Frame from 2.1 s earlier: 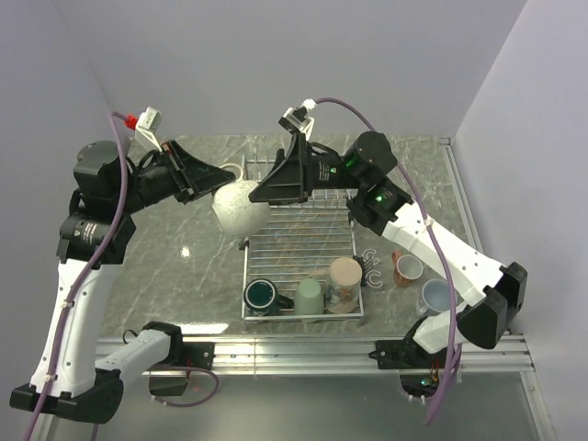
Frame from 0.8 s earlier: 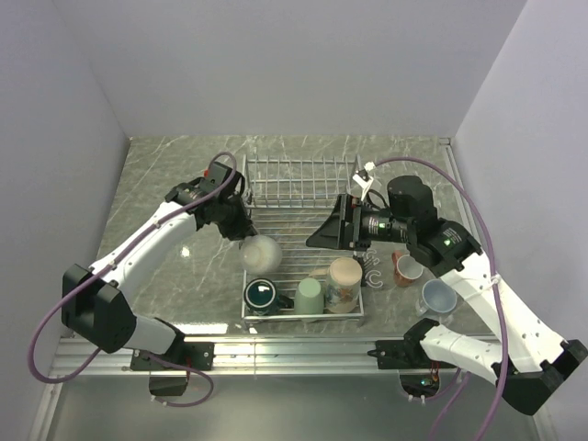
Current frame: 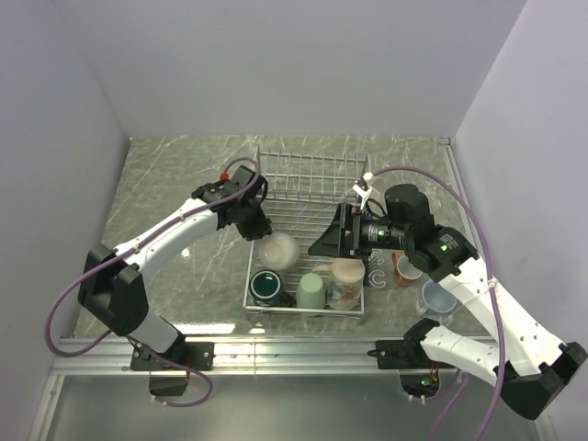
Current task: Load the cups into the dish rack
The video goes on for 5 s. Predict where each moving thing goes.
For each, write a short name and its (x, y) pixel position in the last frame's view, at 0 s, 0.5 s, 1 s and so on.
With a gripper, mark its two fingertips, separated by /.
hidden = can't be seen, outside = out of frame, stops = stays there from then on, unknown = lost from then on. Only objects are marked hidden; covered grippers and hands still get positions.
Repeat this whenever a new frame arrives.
white speckled round mug: (279, 251) (280, 253) (288, 252) (295, 251) stops
small salmon pink mug: (407, 270) (407, 270) (407, 270) (407, 270) (407, 270) (407, 270) (407, 270) (407, 271) (424, 219) (356, 182) (313, 176)
robot's left gripper: (266, 237)/(270, 235) (266, 240)/(270, 238) (259, 273)/(268, 270) (250, 268)/(273, 258) (232, 256)/(256, 245) (208, 242)/(240, 227) (200, 253)/(232, 240) (194, 256)/(225, 244) (199, 239)/(233, 227) (250, 206)/(273, 193) (274, 188)/(282, 178)
robot's right gripper: (310, 250)/(328, 253) (311, 253)/(329, 255) (311, 256)/(329, 258) (311, 255)/(329, 258) (317, 243)/(339, 246) (383, 233)/(412, 249) (389, 252)/(409, 263) (397, 266)/(398, 266) (419, 223)/(419, 223) (356, 182)/(356, 182) (324, 164)/(324, 164)

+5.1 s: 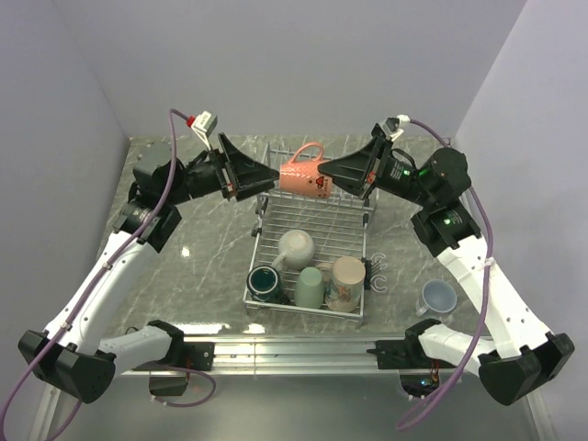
small salmon pink mug: (306, 176) (300, 174) (296, 173) (297, 173) (295, 174) (290, 170) (284, 171) (283, 172) (282, 177) (279, 184) (273, 199)
robot's left gripper: (274, 184)/(280, 174) (270, 176)/(274, 167) (266, 176)/(270, 166) (260, 175)/(263, 170) (256, 179)/(268, 173) (264, 174)/(274, 169) (262, 180)/(277, 176) (266, 173)/(272, 169) (266, 172)/(269, 169) (261, 180)/(268, 175) (247, 191)/(259, 186)
robot's right gripper: (317, 169)/(317, 169) (312, 165)/(312, 165) (309, 166)/(309, 166) (309, 168)/(309, 168) (309, 167)/(309, 167) (300, 163)/(300, 163) (294, 165)/(294, 165) (294, 166)/(294, 166) (295, 164)/(295, 164) (295, 168)/(290, 183) (341, 184)/(341, 202)

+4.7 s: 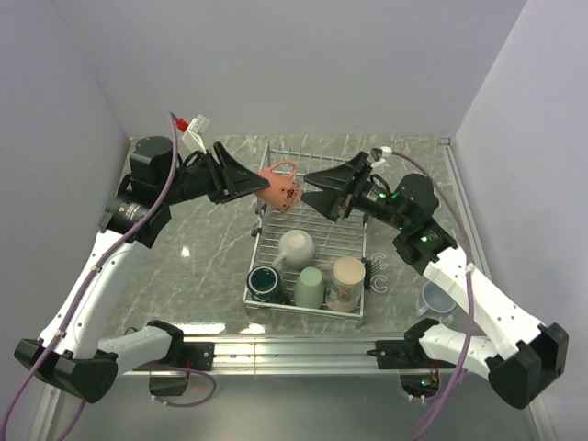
small salmon pink mug: (277, 187) (269, 208) (261, 229) (260, 239) (270, 247) (272, 250) stops
pale blue footed mug: (437, 298) (437, 298) (437, 298) (437, 298) (437, 298) (437, 298) (437, 298) (437, 298) (437, 298) (437, 297) (432, 278)
robot's left gripper: (258, 186)/(266, 181) (239, 204)/(253, 200) (244, 229)/(261, 226) (246, 234)/(264, 233) (260, 237)/(277, 238) (262, 243)/(280, 244) (261, 246)/(279, 247) (255, 249)/(278, 250) (245, 239)/(268, 239) (232, 243)/(255, 243) (232, 228)/(255, 227)
robot's right gripper: (306, 176)/(303, 194) (347, 204)/(349, 221) (348, 220)/(352, 237) (358, 235)/(362, 251) (360, 239)/(365, 255) (364, 243)/(372, 259) (371, 243)/(384, 260) (395, 243)/(414, 262) (420, 271)/(436, 291) (426, 279)/(432, 287) (421, 278)/(421, 278)

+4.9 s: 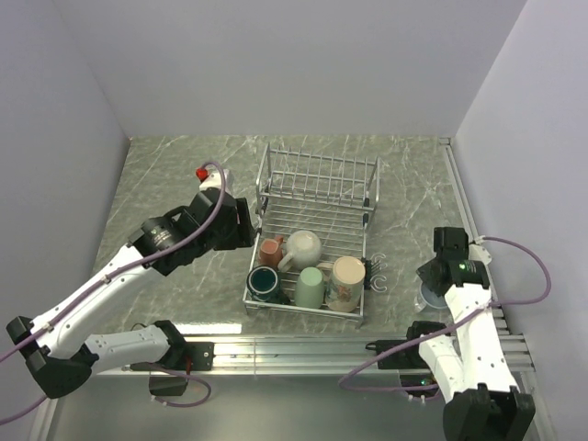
pale blue footed mug: (435, 294) (423, 234) (394, 211) (370, 201) (369, 201) (367, 202) (365, 203) (357, 214) (342, 228) (335, 227) (338, 234)
robot's left gripper: (230, 234)/(254, 233) (254, 197)/(279, 198) (302, 172)/(317, 167) (328, 186)/(331, 178) (346, 187)/(352, 182) (342, 191)/(352, 185) (347, 191)/(352, 186) (333, 198)/(346, 195) (328, 213)/(348, 215) (322, 203)/(345, 212) (329, 215)/(350, 228)
robot's right gripper: (425, 281)/(425, 281) (432, 225)/(432, 225) (400, 207)/(400, 207) (391, 195)/(391, 195) (389, 194)/(389, 194) (388, 195)/(388, 195) (387, 197)/(387, 197) (387, 190)/(385, 213) (389, 209)/(400, 231) (388, 223)/(400, 244) (386, 227)/(397, 249)

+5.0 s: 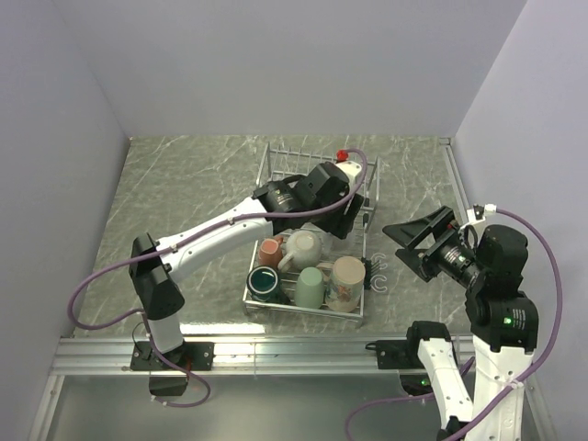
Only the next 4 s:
pale blue footed mug: (338, 234) (338, 242) (338, 247) stops
robot's left gripper: (329, 215)/(350, 228) (330, 226)/(350, 239) (329, 234)/(349, 246) (327, 240)/(347, 251) (322, 235)/(349, 250) (327, 215)/(357, 229) (217, 174)/(256, 174) (165, 212)/(201, 202) (164, 217)/(200, 206)
robot's right gripper: (386, 227)/(397, 250) (385, 230)/(396, 252) (384, 232)/(395, 255) (382, 229)/(393, 252) (380, 225)/(391, 247) (380, 223)/(391, 245) (386, 219)/(401, 234) (396, 236)/(414, 246) (394, 240)/(411, 252)

